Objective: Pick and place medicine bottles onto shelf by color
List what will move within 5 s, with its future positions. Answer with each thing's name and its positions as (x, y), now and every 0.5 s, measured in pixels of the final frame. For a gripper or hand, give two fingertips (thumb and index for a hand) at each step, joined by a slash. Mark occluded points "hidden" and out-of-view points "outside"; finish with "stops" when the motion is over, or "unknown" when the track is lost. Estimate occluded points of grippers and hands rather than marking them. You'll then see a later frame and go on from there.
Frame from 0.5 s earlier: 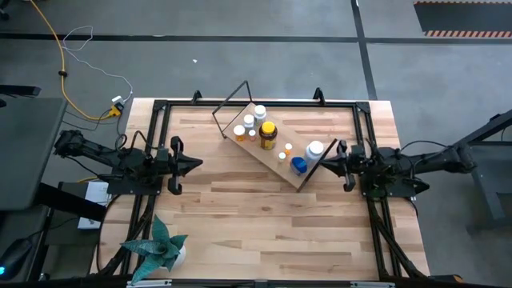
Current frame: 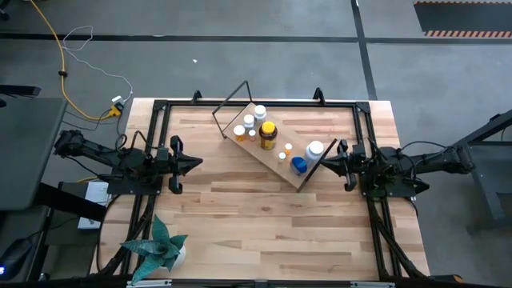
robot's right gripper: (321, 162)/(321, 162) (320, 162)/(320, 162) (320, 162)/(320, 162) (319, 163)/(319, 163) (319, 163)/(319, 163) (321, 161)/(321, 161) (323, 168)/(323, 168) (321, 173)/(321, 173) (321, 173)/(321, 173) (322, 169)/(322, 169) (322, 168)/(322, 168)

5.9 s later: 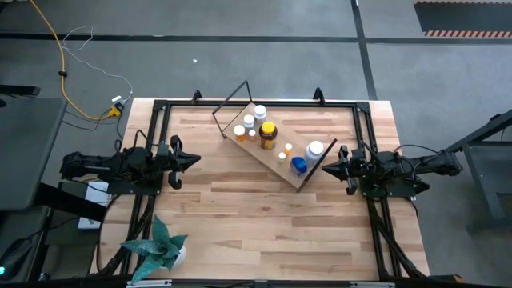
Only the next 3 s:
human hand: outside outside outside (0, 269)/(9, 264) (12, 242)/(22, 242) stops

